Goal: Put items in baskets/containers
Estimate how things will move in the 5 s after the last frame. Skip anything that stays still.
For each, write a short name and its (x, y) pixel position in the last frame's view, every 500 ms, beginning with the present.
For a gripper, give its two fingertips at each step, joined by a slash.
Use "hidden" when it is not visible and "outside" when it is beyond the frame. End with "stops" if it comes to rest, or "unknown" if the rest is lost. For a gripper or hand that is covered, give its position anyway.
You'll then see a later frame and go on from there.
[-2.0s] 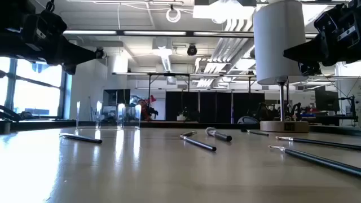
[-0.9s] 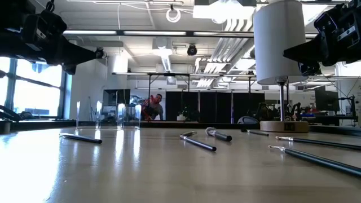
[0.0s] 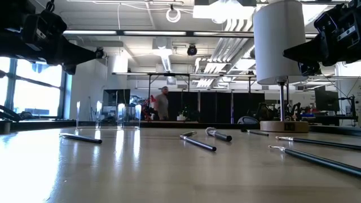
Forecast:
fine-tipped black makeup brush: (199, 143) (199, 143) (199, 143) (199, 143) (196, 143) (194, 144) (190, 144) (194, 144) stops
robot's left gripper: (95, 57)/(95, 57) (95, 57)/(95, 57) (95, 57)/(95, 57) (96, 50)/(96, 50) (119, 50)/(119, 50) (87, 73)/(87, 73) (15, 96)/(17, 96) outside/(8, 115) outside outside outside

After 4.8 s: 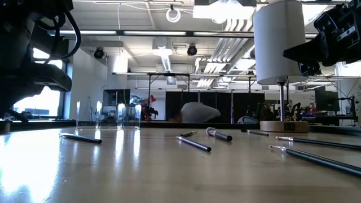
black flat makeup brush: hidden hidden hidden hidden (16, 98) (98, 73) (163, 65) (160, 77) (131, 84) (102, 91) (90, 101)
robot's left gripper: outside outside outside outside outside (146, 46)/(146, 46) (192, 47)/(192, 47) (165, 46)/(165, 46) (122, 47)/(122, 47) (100, 60)/(100, 60) (94, 74)/(95, 74)

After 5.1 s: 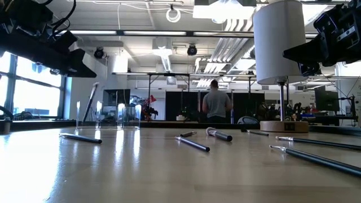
small black makeup brush: (255, 133) (255, 133) (255, 133) (255, 133) (255, 133) (255, 133) (255, 133) (255, 133) (255, 133) (255, 133) (242, 129)
robot's left gripper: (94, 74)/(96, 74) (97, 54)/(101, 52) (127, 48)/(129, 45) (175, 45)/(176, 44) (149, 80)/(149, 80) (92, 94)/(92, 94) (70, 75)/(70, 75) (65, 57)/(65, 57) (67, 60)/(67, 60) (66, 60)/(66, 60) (63, 60)/(63, 60)
robot's right gripper: (284, 55)/(284, 55) (284, 55)/(284, 55) (284, 55)/(284, 55) (284, 54)/(284, 54) (286, 53)/(286, 54) (263, 57)/(263, 57) (243, 95)/(244, 95) (242, 117)/(251, 115) (241, 125)/(249, 123) (242, 132)/(249, 129) (238, 140)/(238, 140)

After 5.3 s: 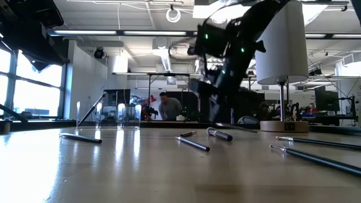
small black makeup brush: (234, 127) (186, 97) (139, 66) (129, 81) (128, 104) (124, 112) stops
thick fluffy powder brush: (219, 135) (219, 135) (219, 135) (219, 135) (219, 135) (219, 135) (219, 135) (219, 135) (218, 134) (216, 133) (188, 106)
robot's left gripper: (63, 60)/(63, 60) (63, 60)/(63, 60) (68, 60)/(68, 60) (67, 62)/(67, 62) (68, 64)/(68, 64) (64, 67)/(64, 67) (63, 67)/(63, 67) (56, 66)/(56, 66) (54, 66)/(54, 66) (54, 66)/(54, 66) (60, 66)/(60, 66)
robot's right gripper: (210, 121)/(210, 121) (157, 59)/(157, 59) (136, 38)/(136, 38) (127, 66)/(127, 66) (124, 80)/(126, 81) (139, 66)/(143, 67) (183, 79)/(183, 79) (214, 111)/(222, 111) (212, 131)/(224, 131) (212, 136)/(214, 136) (171, 91)/(171, 91)

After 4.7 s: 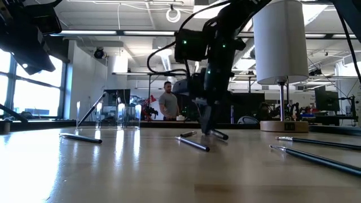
thick fluffy powder brush: (215, 133) (170, 88) (131, 57) (122, 77) (114, 97) (109, 106) (106, 107) stops
robot's left gripper: (54, 66)/(54, 66) (65, 65)/(65, 65) (71, 68)/(71, 68) (80, 66)/(80, 66) (75, 79)/(75, 79) (67, 79)/(67, 79) (73, 73)/(73, 73) (93, 68)/(93, 68) (73, 94)/(73, 94) (45, 106)/(53, 106) (45, 110)/(69, 111)
robot's right gripper: (205, 131)/(206, 131) (144, 57)/(144, 57) (125, 38)/(125, 38) (107, 62)/(107, 62) (110, 81)/(111, 81) (137, 66)/(140, 68) (185, 76)/(185, 76) (264, 96)/(264, 96) (290, 100)/(290, 100) (293, 97)/(293, 97) (294, 97)/(293, 97)

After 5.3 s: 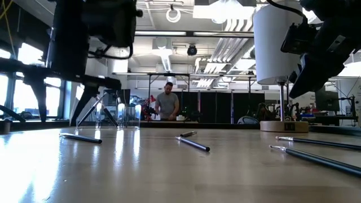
slim black makeup brush: (81, 138) (81, 138) (81, 138) (82, 138) (71, 136) (96, 136) (159, 82) (204, 42) (172, 60) (141, 78) (116, 92)
robot's left gripper: (48, 123)/(72, 124) (50, 131)/(74, 132) (49, 139)/(73, 139) (56, 139)/(66, 139) (72, 139)/(72, 139) (127, 126)/(127, 126) (212, 48)/(212, 48) (219, 20)/(219, 20) (166, 42)/(166, 42) (135, 57)/(135, 57) (125, 71)/(125, 71)
robot's right gripper: (292, 96)/(292, 96) (292, 95)/(292, 95) (293, 96)/(292, 96) (292, 95)/(292, 96) (292, 95)/(292, 95) (292, 95)/(291, 96) (284, 89)/(284, 90) (269, 82)/(269, 82) (256, 72)/(256, 72) stops

